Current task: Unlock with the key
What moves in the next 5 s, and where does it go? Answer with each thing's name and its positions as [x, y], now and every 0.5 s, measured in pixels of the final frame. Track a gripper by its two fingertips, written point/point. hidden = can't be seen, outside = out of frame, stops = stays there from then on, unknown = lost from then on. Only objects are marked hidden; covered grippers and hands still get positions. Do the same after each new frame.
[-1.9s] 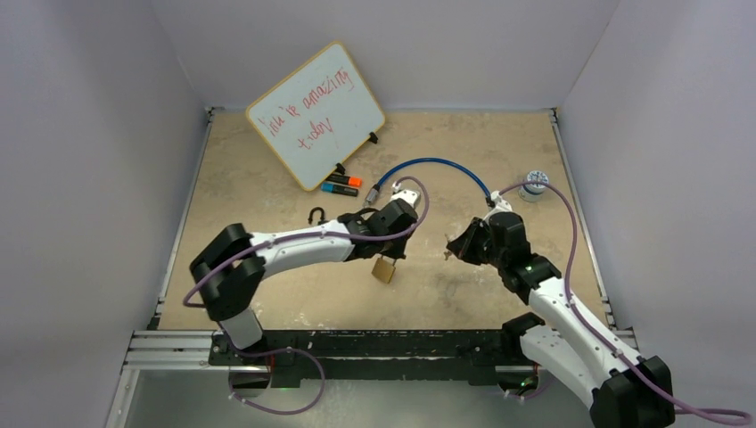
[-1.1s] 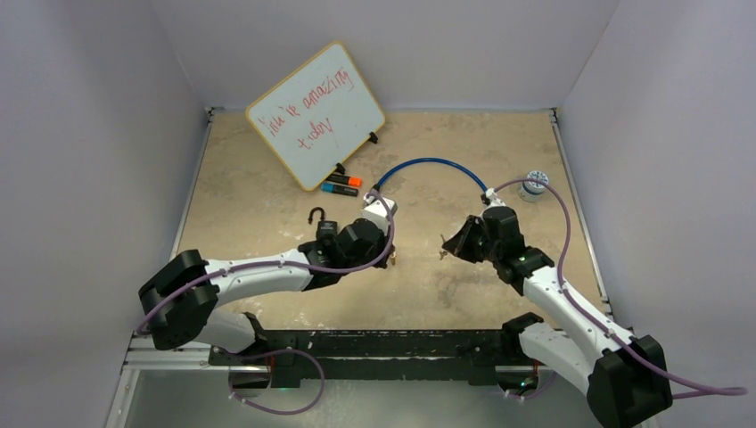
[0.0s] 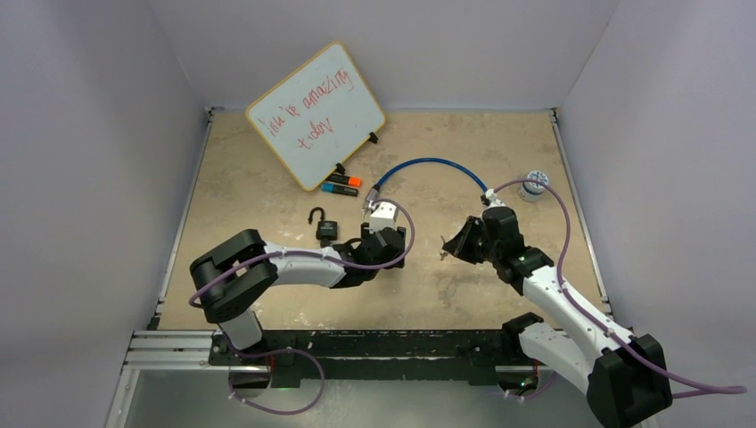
brass padlock: hidden hidden [385, 206] [382, 185] [376, 173] [374, 171] [374, 171] [373, 170] [371, 167] [369, 162] [366, 154]
silver keys on a ring: [443, 248] [443, 246] [423, 224] [407, 209] [403, 214] [404, 216] [398, 207] [393, 202] [389, 199] [387, 193] [385, 184]
robot's left gripper: [383, 246]/[402, 249] [389, 249]/[395, 250] [387, 207]/[392, 208] [380, 184]/[383, 183] [383, 181]/[383, 178] [381, 180]/[381, 176] [381, 181]/[380, 178] [381, 178]/[380, 175] [378, 176]/[378, 174] [381, 177]/[382, 176] [378, 169]/[379, 169]
robot's right gripper: [445, 246]/[445, 246] [444, 244]/[444, 244] [424, 216]/[424, 216] [406, 199]/[406, 199] [404, 210]/[404, 210] [405, 209]/[405, 209] [398, 200]/[398, 200] [395, 196]/[395, 196] [391, 191]/[391, 191] [383, 187]/[383, 187] [380, 181]/[380, 181]

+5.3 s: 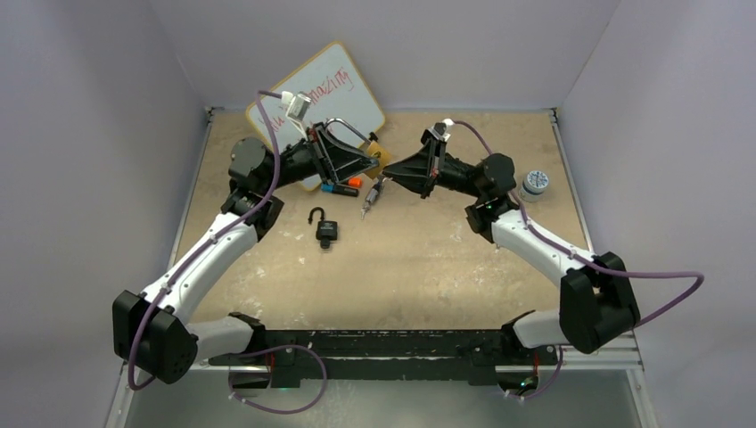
brass padlock: [365, 150] [374, 159] [376, 182] [374, 196] [376, 195] [381, 190] [392, 196] [406, 227] [403, 252] [384, 252] [379, 249]
silver keys on a ring: [384, 180] [391, 188] [389, 209] [387, 222] [387, 228] [390, 229] [393, 232] [404, 263] [410, 281] [389, 277] [386, 271]
robot's left gripper: [379, 159]/[380, 161] [386, 166]/[387, 169] [383, 196]/[384, 199] [381, 206]/[381, 210] [381, 208]/[381, 212] [383, 200]/[387, 205] [381, 191]/[383, 192] [343, 222]/[353, 220] [336, 226]/[348, 224] [331, 227]/[343, 225] [316, 208]/[332, 207]
robot's right gripper: [381, 173]/[381, 173] [397, 170]/[392, 187] [420, 166]/[431, 168] [366, 177]/[374, 172] [357, 173]/[360, 170] [377, 159]/[377, 159] [384, 162]/[384, 162] [410, 216]/[410, 216] [397, 232]/[397, 232] [371, 234]/[371, 234] [362, 223]/[377, 225]

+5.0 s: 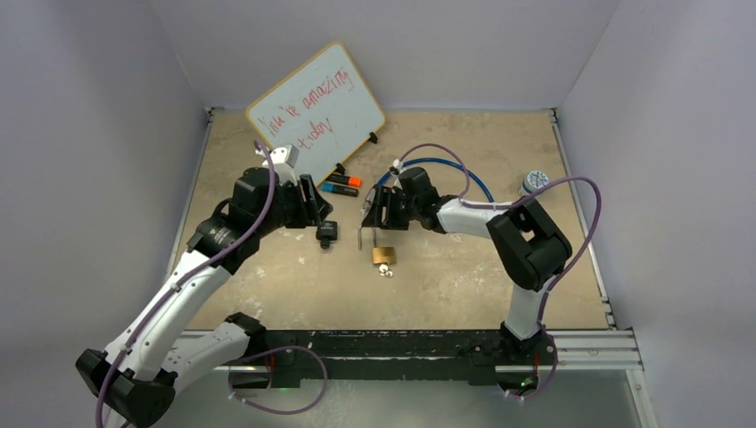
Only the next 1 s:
robot's left gripper: [314, 207]/[331, 207] [264, 195]/[296, 196] [182, 190]/[227, 185]
robot's right gripper: [364, 223]/[379, 225] [425, 182]/[459, 187] [538, 177]/[579, 194]

